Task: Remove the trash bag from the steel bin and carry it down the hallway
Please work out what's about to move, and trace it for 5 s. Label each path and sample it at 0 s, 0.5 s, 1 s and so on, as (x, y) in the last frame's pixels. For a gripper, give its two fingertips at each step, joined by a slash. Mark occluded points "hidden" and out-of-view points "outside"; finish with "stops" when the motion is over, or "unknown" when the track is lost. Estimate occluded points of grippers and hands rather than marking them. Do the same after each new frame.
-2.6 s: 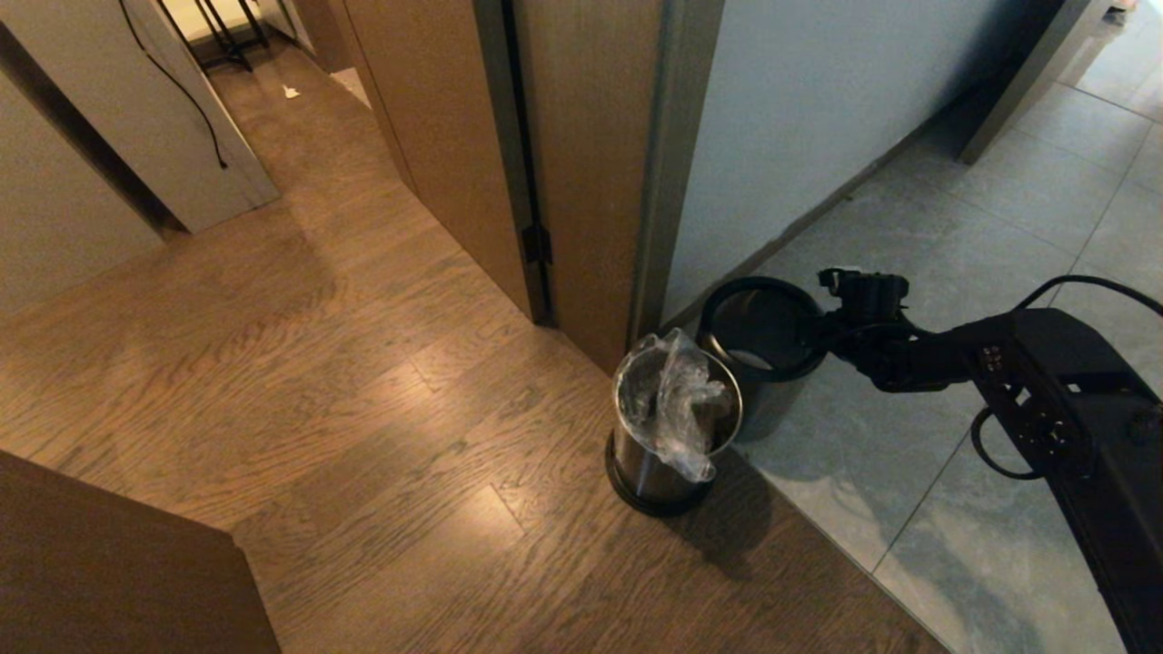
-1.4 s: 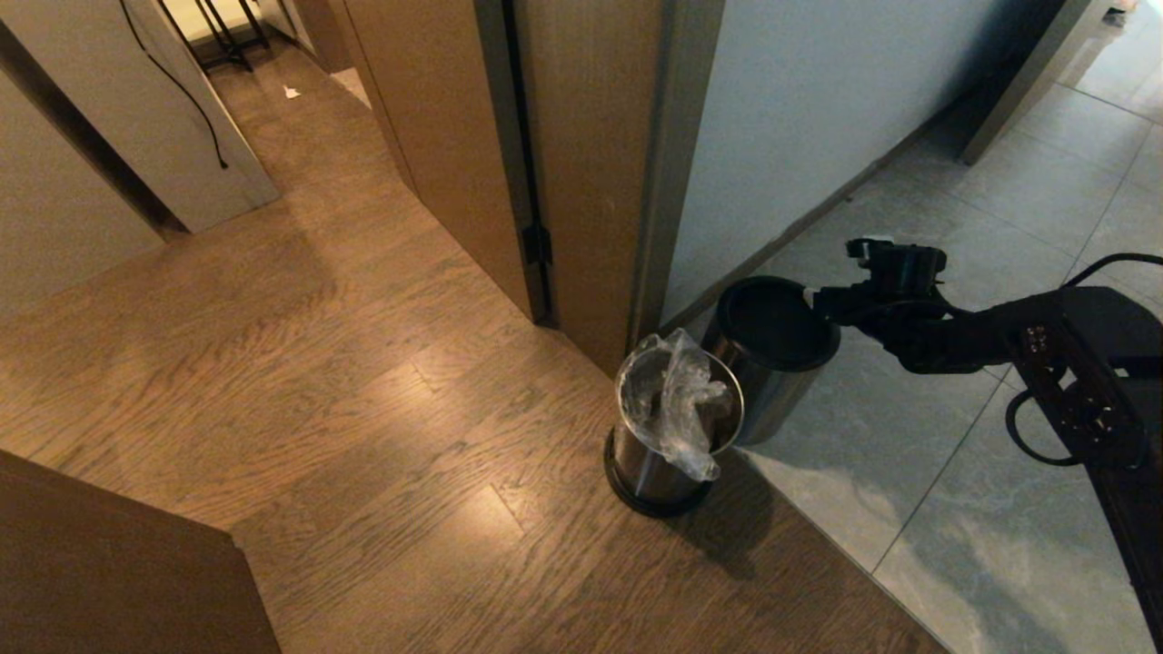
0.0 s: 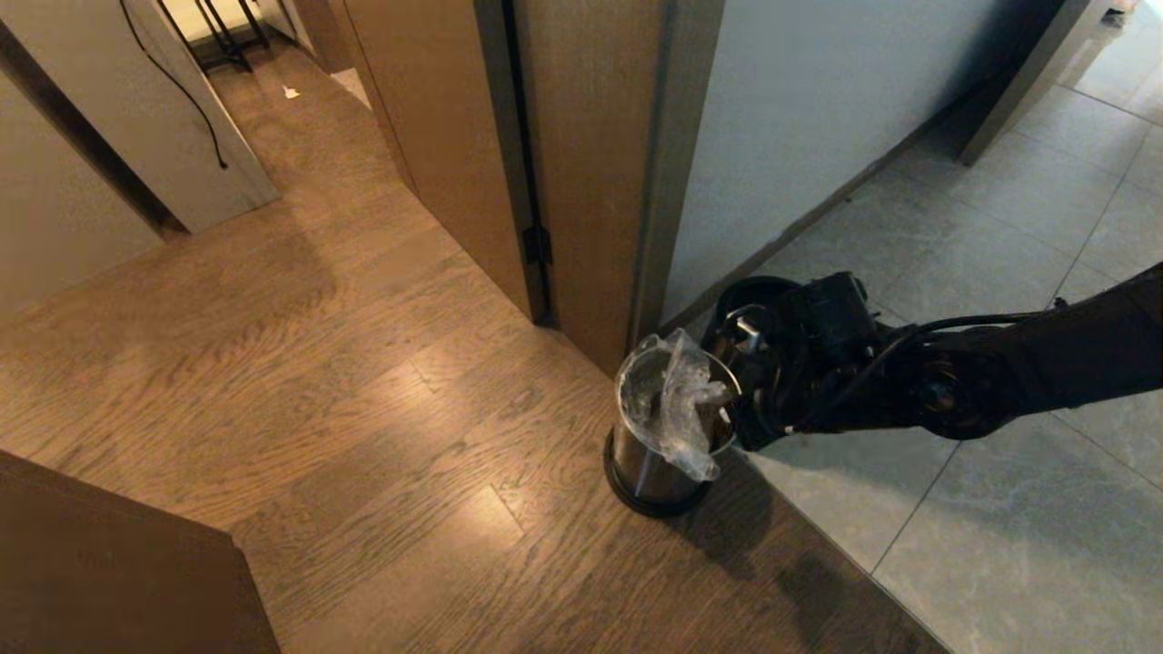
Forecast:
clear plastic trash bag: (674, 407) (674, 407) (674, 407) (674, 407) (674, 407) (674, 407) (674, 407) (674, 407) (674, 404) (676, 396) (696, 388)
robot's right gripper: (725, 412)/(726, 411) (690, 445)/(698, 439) (656, 466)/(693, 432) (652, 456)/(699, 417) (660, 451)/(712, 413) (654, 450)/(707, 412) (649, 453)/(701, 415) (644, 449)/(695, 412) (634, 432)/(687, 399) (637, 419)/(691, 389) (654, 416)/(708, 388)

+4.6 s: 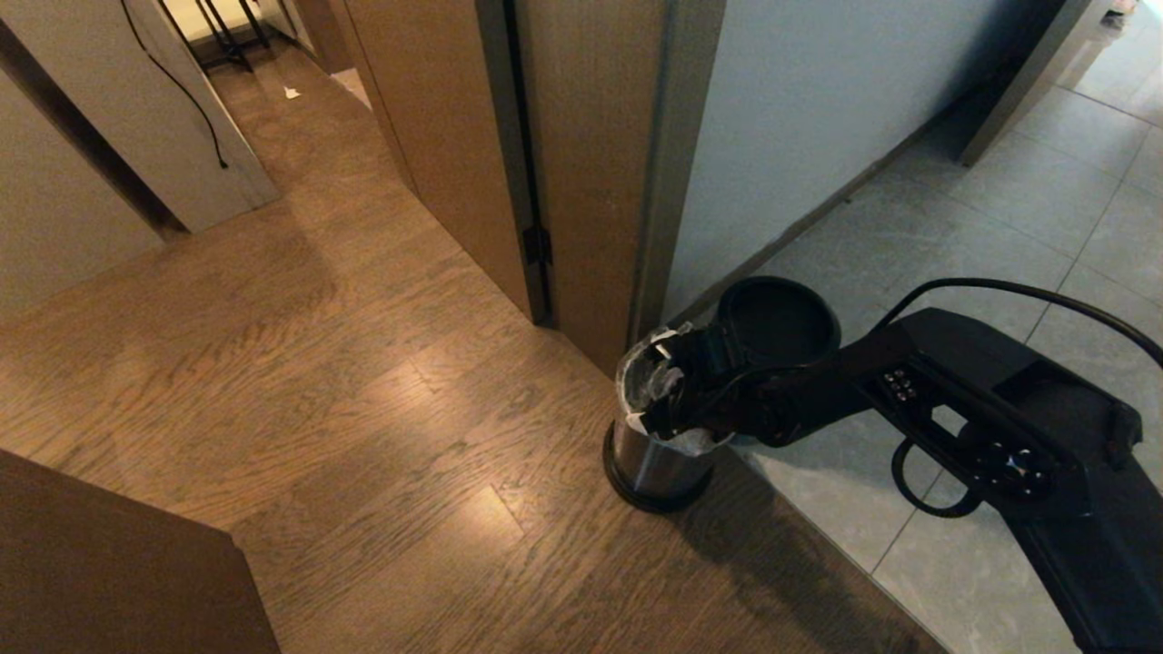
clear plastic trash bag: (676, 394) (700, 387) (698, 391) (699, 390) (696, 389) (697, 390) (698, 392) (696, 394) (696, 396) (694, 394) (698, 384)
robot's right gripper: (640, 417)/(693, 387) (654, 417)/(708, 389) (657, 421)/(711, 392) (659, 411)/(715, 385) (658, 399)/(715, 375) (662, 401)/(718, 378) (661, 408)/(717, 385) (656, 412)/(711, 388) (658, 412)/(704, 392) (680, 397)/(680, 397) (682, 380)/(683, 379)

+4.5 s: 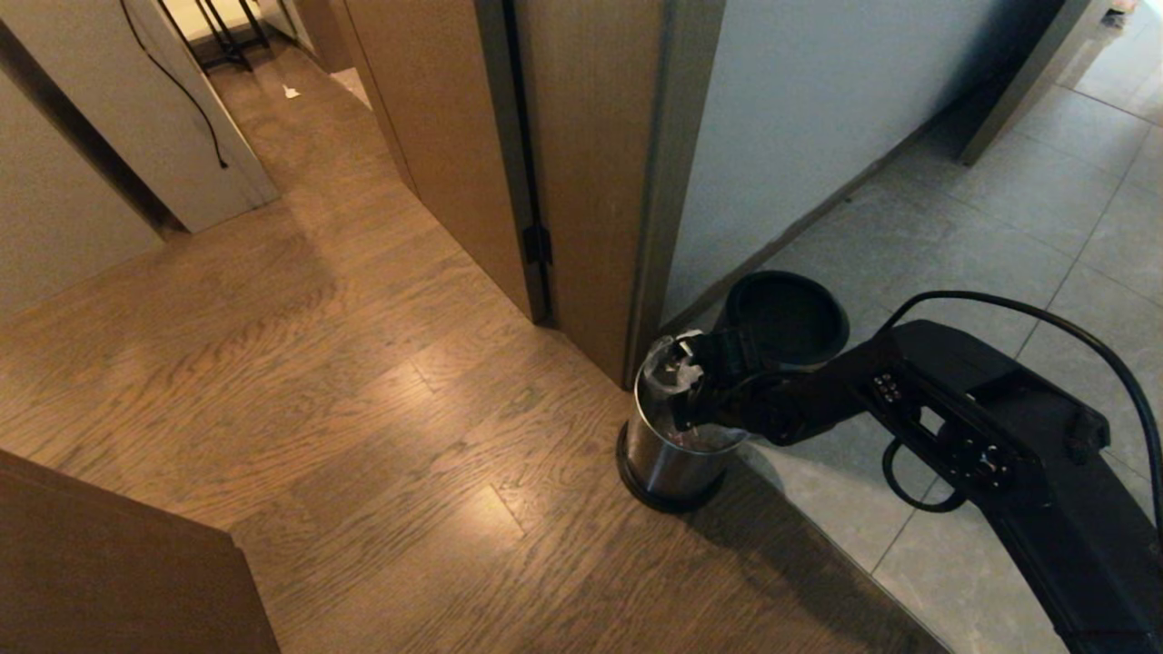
clear plastic trash bag: (694, 394) (699, 384) (716, 368) (746, 342) (816, 311) (927, 323) (983, 511) (1036, 622) stops
robot's right gripper: (680, 396)/(681, 396) (682, 378)/(684, 377) (707, 336)/(709, 336) (759, 275)/(760, 275) (837, 219)/(839, 219) (933, 262)/(935, 262) (1052, 468)/(1055, 467) outside outside outside outside

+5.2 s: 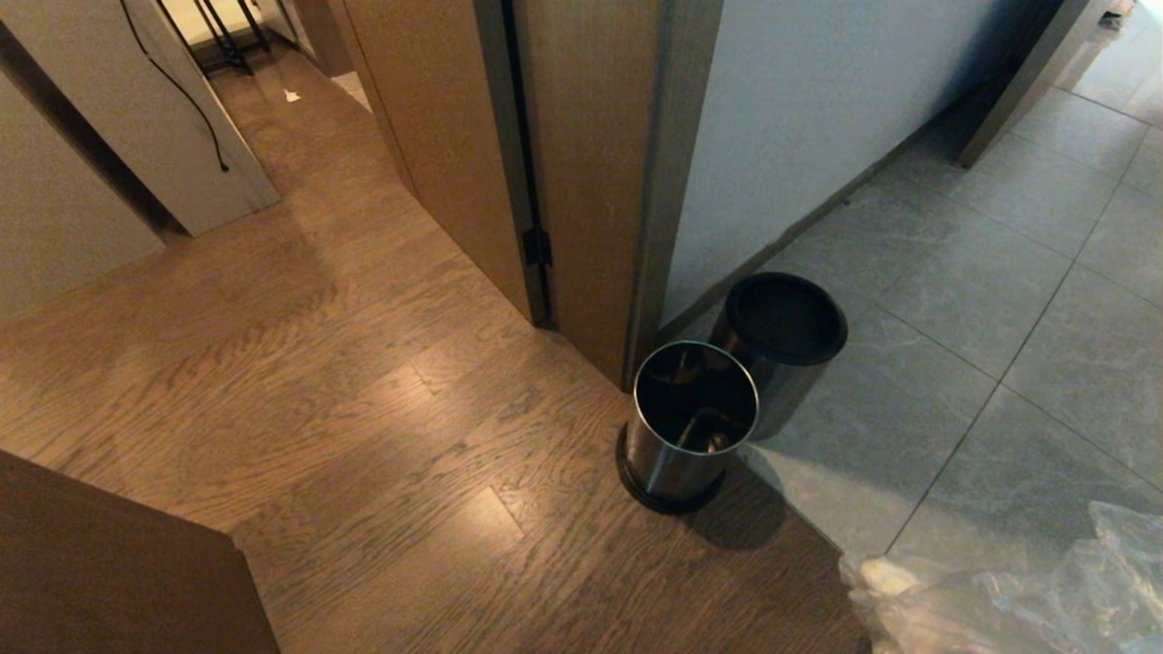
clear plastic trash bag: (1029, 619) (1042, 621) (1047, 626) (1051, 632) stops
steel bin with black base: (685, 423) (683, 437) (680, 461) (677, 487) (674, 508) (674, 511) (669, 510) (596, 510) (486, 533) (406, 561) (362, 582)
steel bin with black rim: (772, 352) (767, 366) (758, 395) (750, 424) (745, 446) (745, 449) (740, 447) (660, 438) (543, 444) (460, 459) (415, 474)

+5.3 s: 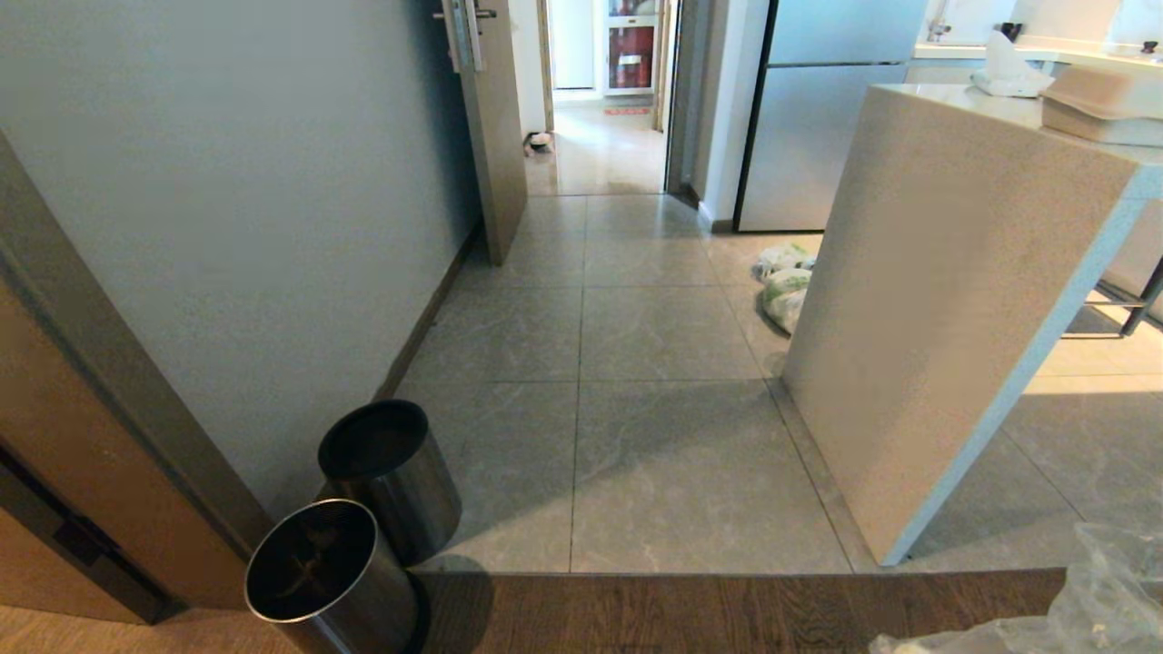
clear plastic trash bag: (1054, 638) (1063, 638) (1071, 638) (1081, 638) (1081, 638) (1076, 639) stops
steel bin with black base: (338, 594) (340, 596) (302, 598) (264, 600) (248, 611) (225, 628) (202, 646) hidden hidden hidden hidden
steel bin with black rim: (391, 481) (392, 483) (361, 484) (329, 485) (319, 504) (304, 532) (289, 561) (262, 609) (224, 644) (192, 651) hidden

